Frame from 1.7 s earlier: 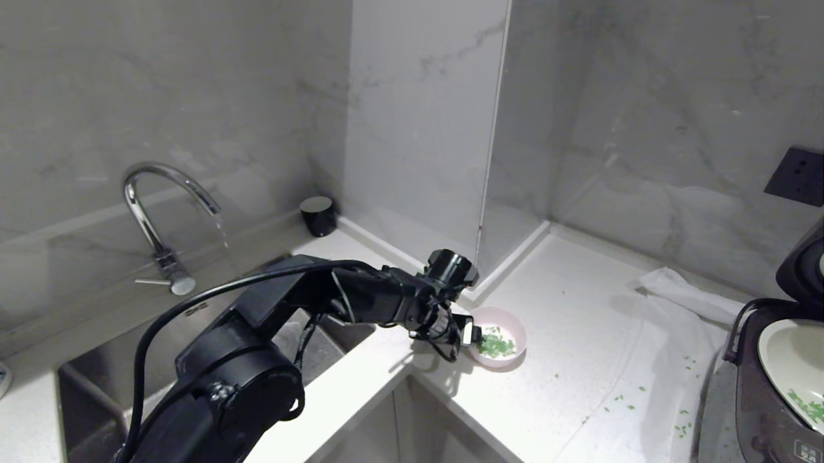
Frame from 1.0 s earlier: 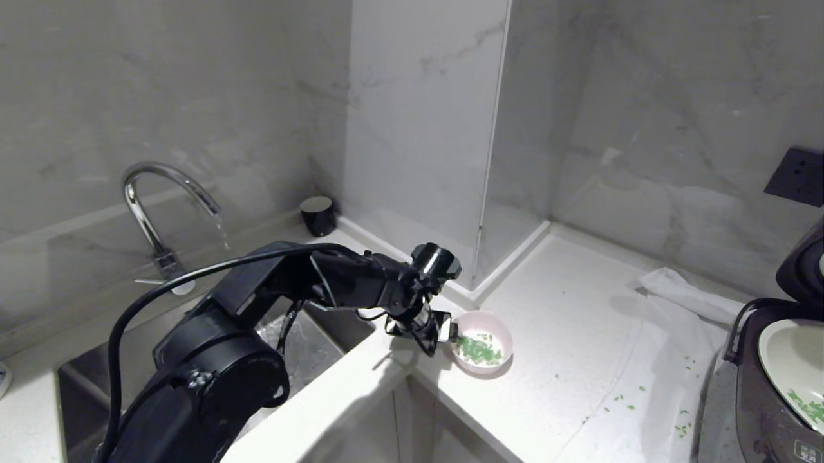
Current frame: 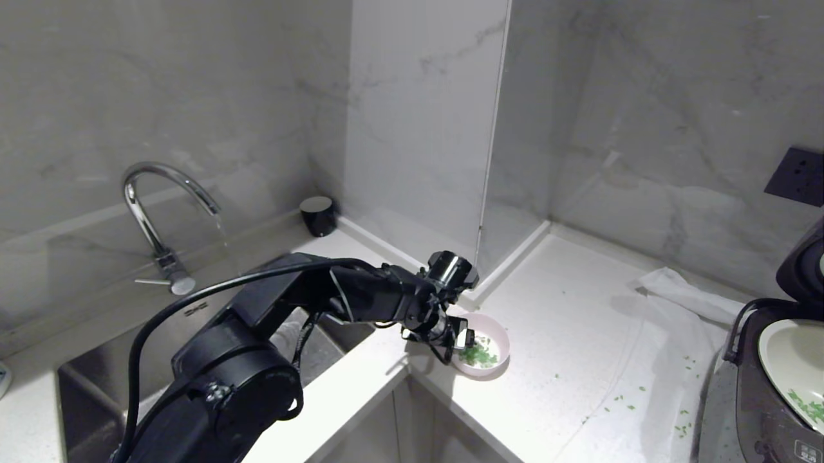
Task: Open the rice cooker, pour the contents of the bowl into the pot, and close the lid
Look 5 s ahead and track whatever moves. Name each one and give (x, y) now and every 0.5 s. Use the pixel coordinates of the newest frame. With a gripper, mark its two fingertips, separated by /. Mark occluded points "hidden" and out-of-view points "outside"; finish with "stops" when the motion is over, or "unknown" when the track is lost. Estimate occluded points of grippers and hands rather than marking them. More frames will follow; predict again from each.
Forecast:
pink bowl: (478, 346) (469, 344) (461, 342) (451, 340) (409, 331) (349, 320) (302, 311) (277, 303) (253, 295) (240, 288) (242, 283)
robot's left gripper: (420, 333)/(471, 343) (434, 338)/(461, 343) (439, 348)/(441, 349) (426, 335)/(428, 335) (386, 331)/(387, 331) (320, 325)/(322, 324) (258, 317)/(260, 316) (217, 314)/(219, 313) (211, 306)/(213, 305) (216, 297)/(217, 296) (217, 293)/(218, 292)

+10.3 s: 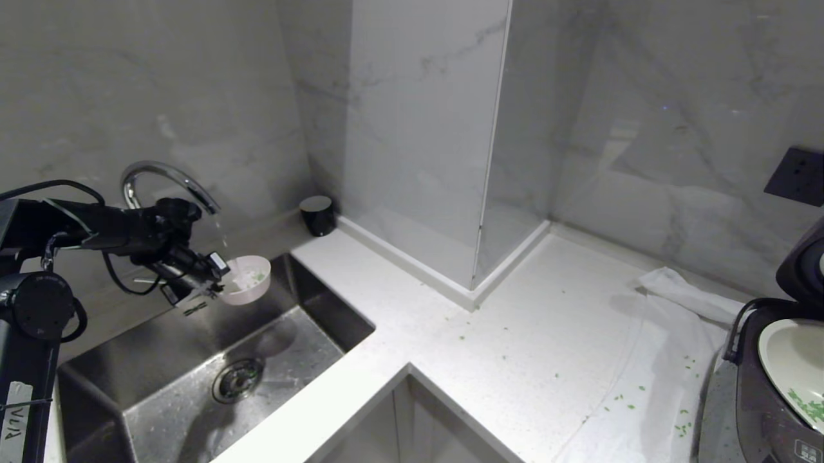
pink bowl: (242, 280) (242, 280) (243, 282) (246, 285) (251, 288) (268, 285) (308, 282) (350, 286) (391, 300) (412, 316) (418, 327)
robot's left gripper: (220, 292)/(222, 291) (220, 292)/(221, 291) (221, 293)/(222, 292) (221, 293)/(223, 291) (227, 299)/(229, 298) (244, 296)/(245, 295) (285, 291)/(286, 290) (328, 288)/(329, 287) (372, 304)/(374, 303) (391, 320)/(392, 319) (396, 332)/(398, 332)

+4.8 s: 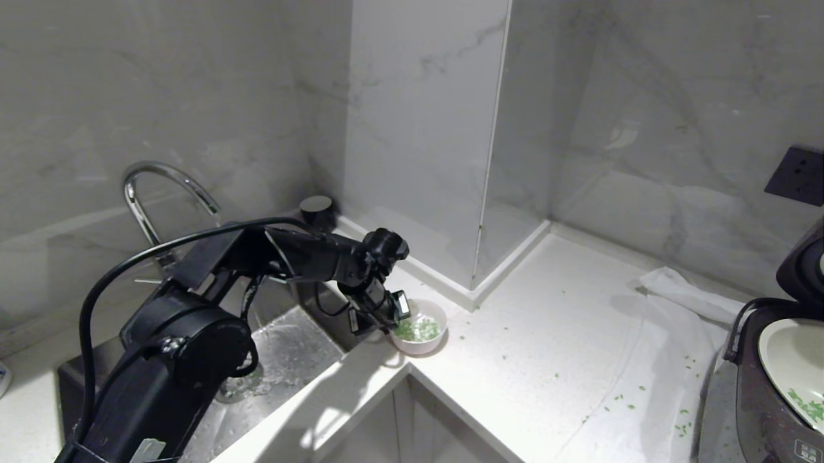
robot's left gripper: (395, 329)/(397, 329) (389, 336)/(405, 331) (373, 322)/(409, 308) (310, 314)/(356, 292) (209, 323)/(262, 293) (165, 300)/(176, 294) (155, 295)/(157, 294) (154, 289)/(156, 288) (151, 284)/(152, 283) (151, 280)/(152, 279) (145, 279)/(146, 278)

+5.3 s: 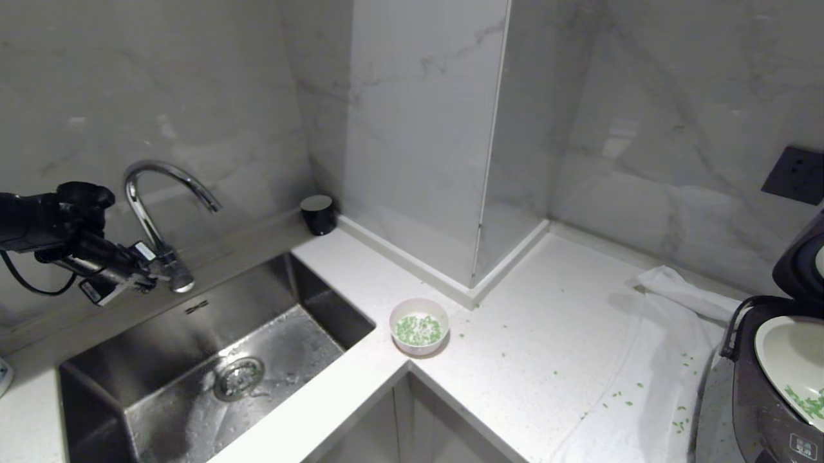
pink bowl: (420, 328) (420, 328) (420, 328) (420, 328) (420, 328) (420, 328) (420, 328) (420, 327) (417, 315) (367, 318) (230, 353)
chrome faucet handle: (171, 280) (171, 280) (171, 280) (171, 280) (172, 280) (173, 280) (173, 280) (173, 280) (179, 272) (121, 291) hidden
robot's left gripper: (155, 285)/(156, 284) (175, 306)/(176, 305) (152, 294)/(154, 293) (67, 322)/(70, 321) (38, 419)/(41, 420) outside outside outside stops

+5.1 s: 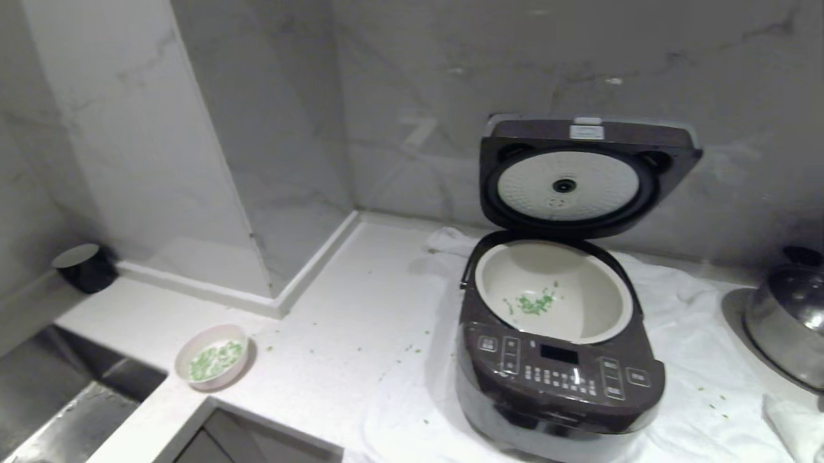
pink bowl: (212, 358) (128, 401) (44, 445) (9, 462) stops

